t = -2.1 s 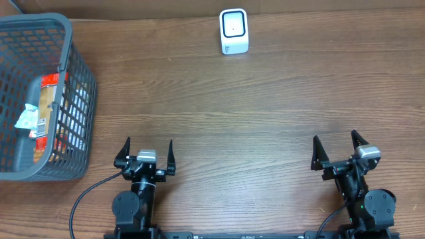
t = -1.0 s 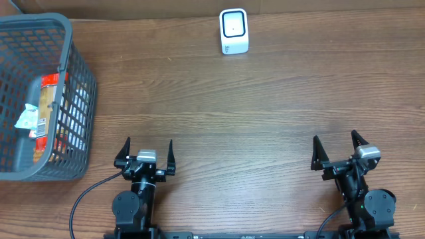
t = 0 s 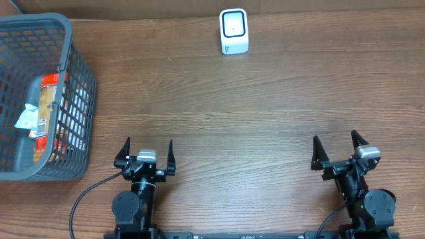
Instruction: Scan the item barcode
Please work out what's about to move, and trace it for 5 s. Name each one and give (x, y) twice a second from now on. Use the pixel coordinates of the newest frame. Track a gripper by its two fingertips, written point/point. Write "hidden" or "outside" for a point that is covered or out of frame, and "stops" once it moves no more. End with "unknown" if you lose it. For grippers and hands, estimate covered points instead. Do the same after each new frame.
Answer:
spaghetti pack with red ends: (49, 118) (49, 118) (49, 118) (49, 118) (49, 118) (49, 118) (49, 117) (48, 116) (38, 74) (108, 74) (192, 119)
robot's left gripper: (132, 139)/(168, 142) (132, 138)/(168, 140) (114, 118)/(154, 117) (96, 35)/(140, 29) (6, 56)/(41, 35) outside/(19, 79) (42, 124)/(64, 110) (54, 114)/(54, 113) outside (144, 58)/(144, 58) (194, 117)/(196, 117)

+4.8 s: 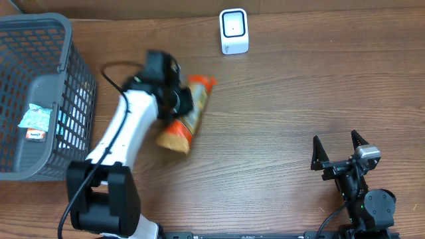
spaghetti pack with red ends: (188, 114) (197, 125) stops
teal packet: (39, 119) (39, 119) (39, 119) (39, 119) hidden hidden hidden hidden hidden (39, 106) (71, 53)
small orange tissue pack: (37, 129) (37, 129) (37, 129) (37, 129) hidden hidden hidden hidden hidden (28, 131) (28, 131)
robot's left gripper: (187, 106)/(187, 106) (183, 127)/(205, 119) (31, 67)/(66, 38) (12, 128)/(30, 103) (48, 143)/(62, 125) (58, 132)/(59, 132) (49, 137)/(62, 119) (41, 133)/(54, 106) (52, 123)/(52, 122) (40, 106)/(40, 106) (94, 61)/(94, 61)

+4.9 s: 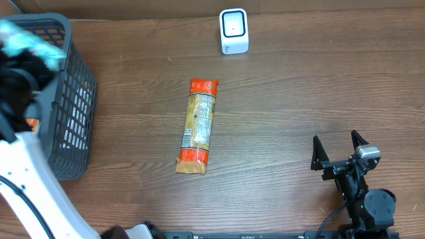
teal packet: (32, 44) (229, 90) (232, 130) stops
white tube with gold cap: (75, 120) (75, 120) (75, 120) (75, 120) (75, 120) (75, 120) (75, 120) (72, 119) (97, 110) (128, 98) (159, 87)
robot's left gripper: (54, 62)/(54, 62) (223, 101)/(223, 101) (218, 125)/(248, 125) (113, 51)/(153, 39) outside/(21, 68) (11, 114)/(39, 89) (47, 118)/(74, 104) (67, 124)/(85, 115) (59, 110)/(59, 110) (79, 44)/(79, 44) (166, 93)/(166, 93)

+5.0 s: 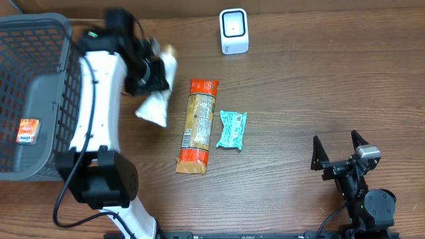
spaghetti pack with red ends: (199, 126) (204, 127) (210, 127) (214, 127) stops
teal packet: (232, 130) (236, 130) (240, 129) stops
white tube with gold cap: (159, 87) (170, 101) (180, 115) (187, 124) stops
robot's left gripper: (166, 93)/(166, 93) (177, 127)/(182, 125) (180, 128)/(200, 123) (102, 58)/(134, 44) outside/(1, 83) (3, 119)/(36, 106) (25, 131)/(51, 125) (16, 133)/(45, 127) (34, 131)/(35, 131) (31, 92)/(31, 92) (109, 60)/(109, 60)

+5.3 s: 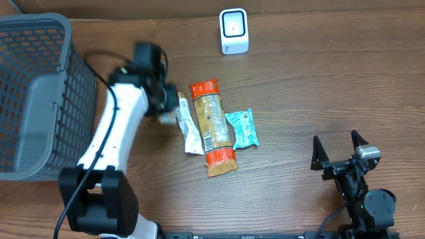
teal packet: (242, 129) (242, 129) (242, 129) (242, 129) (242, 129) (242, 128) (239, 123) (248, 118) (256, 113) (252, 112) (250, 107)
small orange tissue pack: (167, 112) (173, 134) stops
robot's left gripper: (169, 108)/(169, 108) (160, 138)/(184, 127) (136, 75)/(171, 66) (127, 55)/(164, 46) stops
robot's right gripper: (316, 137)/(351, 131) (316, 137)/(351, 131) (317, 135)/(353, 128) (298, 139)/(327, 118) (261, 112)/(264, 106) (240, 132)/(254, 142) (243, 135)/(247, 139) (272, 108)/(275, 109) (261, 119)/(277, 133) (265, 124)/(266, 125) (279, 106)/(282, 108)

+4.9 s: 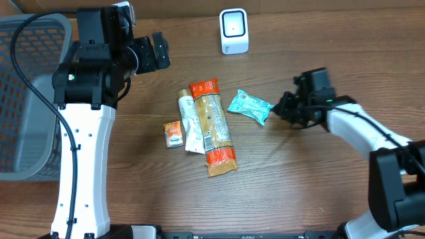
teal packet: (250, 107) (250, 107) (248, 107) (250, 86) (240, 17) (236, 9) (235, 16) (238, 15) (256, 28) (335, 86) (357, 117)
robot's right gripper: (274, 110)/(275, 110) (264, 110)/(274, 116) (251, 110)/(262, 115) (260, 105)/(261, 105) (256, 9)/(256, 9) (253, 7)/(253, 7) (244, 18)/(244, 17) (246, 19)/(246, 19) (267, 22)/(268, 21) (360, 87)/(360, 87) (354, 113)/(372, 130)

